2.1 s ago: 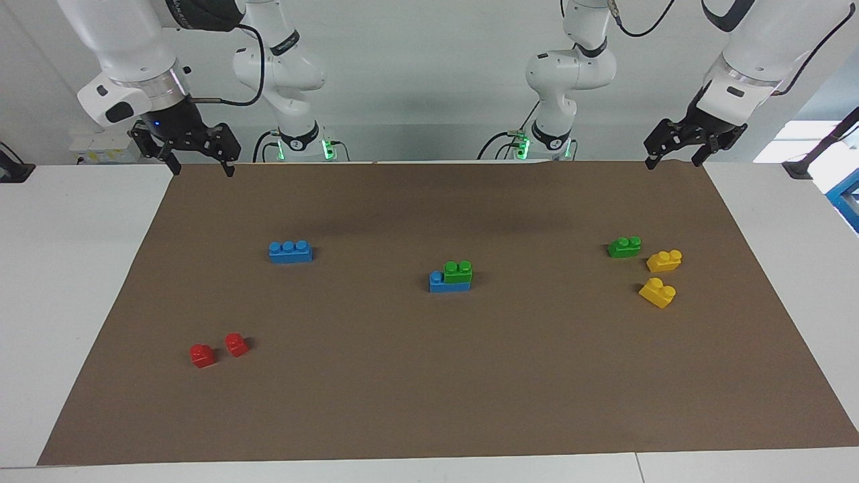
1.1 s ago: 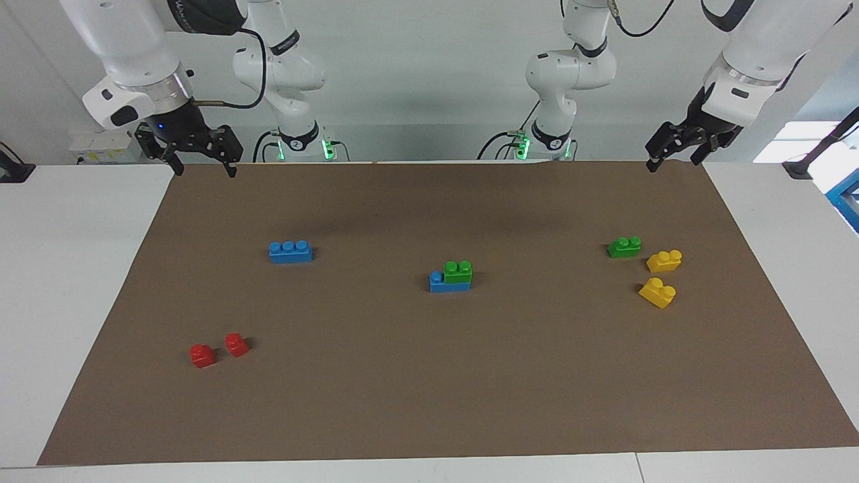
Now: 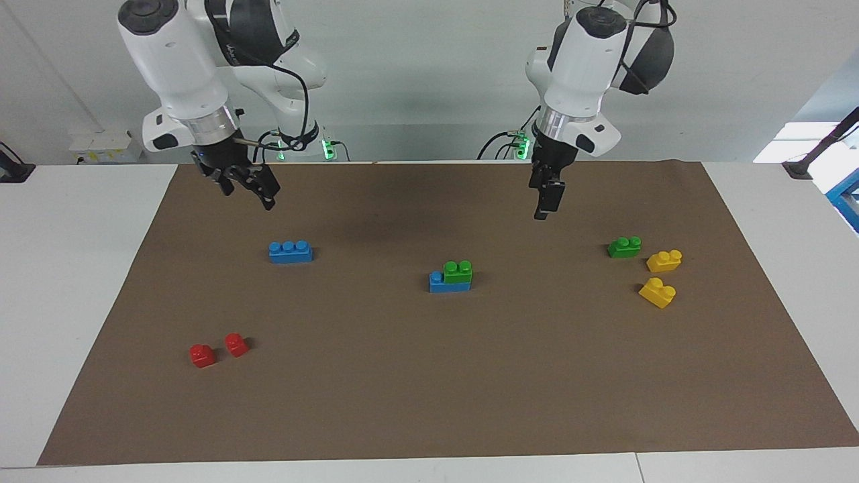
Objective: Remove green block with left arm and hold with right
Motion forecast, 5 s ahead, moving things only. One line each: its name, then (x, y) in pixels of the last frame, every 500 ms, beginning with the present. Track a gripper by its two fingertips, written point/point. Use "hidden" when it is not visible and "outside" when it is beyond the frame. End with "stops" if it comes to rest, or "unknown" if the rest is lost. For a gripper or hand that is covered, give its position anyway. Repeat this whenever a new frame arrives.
robot's left gripper: (544, 217)/(538, 188) (501, 256)/(491, 226) (489, 271)/(476, 241) (469, 280)/(457, 250) stops
robot's right gripper: (226, 193)/(265, 205) (316, 210)/(329, 239) (385, 226)/(388, 259) (411, 236)/(410, 269) (424, 245)/(423, 277) (421, 255)/(422, 286) (431, 258)/(432, 288) (430, 260)/(432, 289) (431, 264)/(433, 293) stops

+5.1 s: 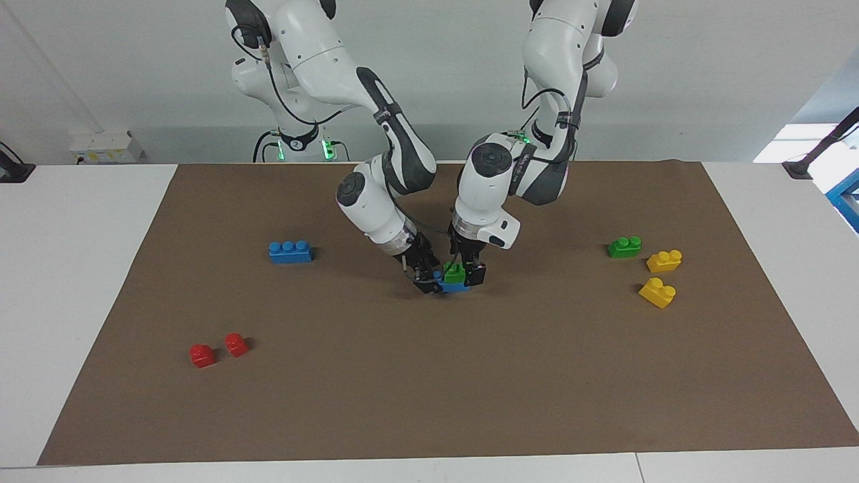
green brick: (458, 272) (456, 262) (456, 262) (457, 261) (465, 256) (492, 255) (549, 268) (607, 277) (613, 281) stops
long blue brick: (450, 282) (452, 274) (452, 274) (452, 274) (454, 272) (450, 275) (407, 283) (319, 292) (290, 296) (280, 297) (279, 303)
robot's left gripper: (469, 285)/(455, 256) (469, 286)/(455, 256) (467, 284)/(454, 255) (456, 273)/(452, 261) (459, 269)/(455, 258) (487, 265)/(482, 253) (558, 283)/(556, 271) (601, 287)/(602, 275) (606, 291)/(609, 281) (604, 294)/(608, 280) (609, 298)/(617, 271)
robot's right gripper: (437, 266)/(440, 291) (441, 274)/(443, 284) (441, 274)/(443, 284) (441, 274)/(444, 284) (442, 274)/(444, 284) (441, 275)/(444, 285) (401, 288)/(404, 299) (307, 299)/(309, 310) (284, 298)/(285, 309) (272, 300)/(271, 312) (270, 305)/(267, 317)

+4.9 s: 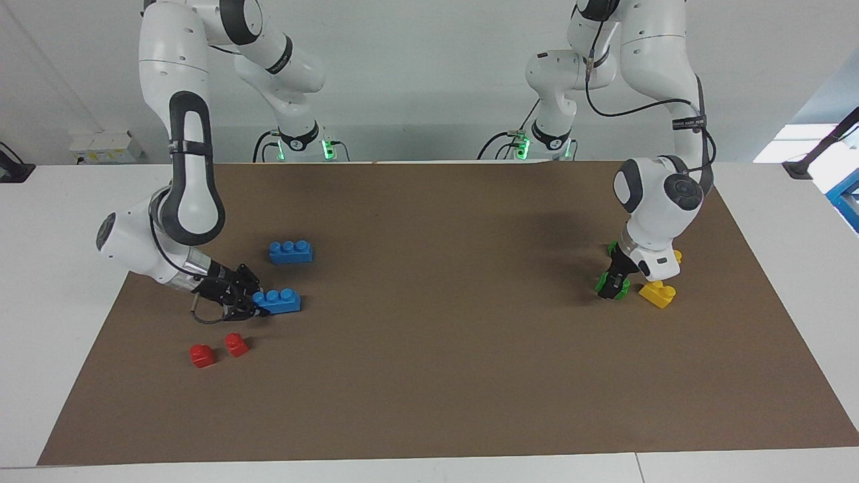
robot's left gripper: (606, 298)/(614, 272) (627, 286)/(638, 258) (653, 234)/(680, 216) (656, 182)/(691, 171) (660, 153)/(698, 143) (654, 155)/(695, 148) stops
robot's right gripper: (270, 305)/(267, 317) (278, 305)/(275, 317) (284, 300)/(279, 322) (281, 292)/(275, 323) (271, 276)/(266, 307) (244, 249)/(248, 277) (231, 239)/(245, 261) (213, 218)/(245, 232) (201, 178)/(249, 177) (196, 167)/(245, 165) (194, 180)/(242, 178)

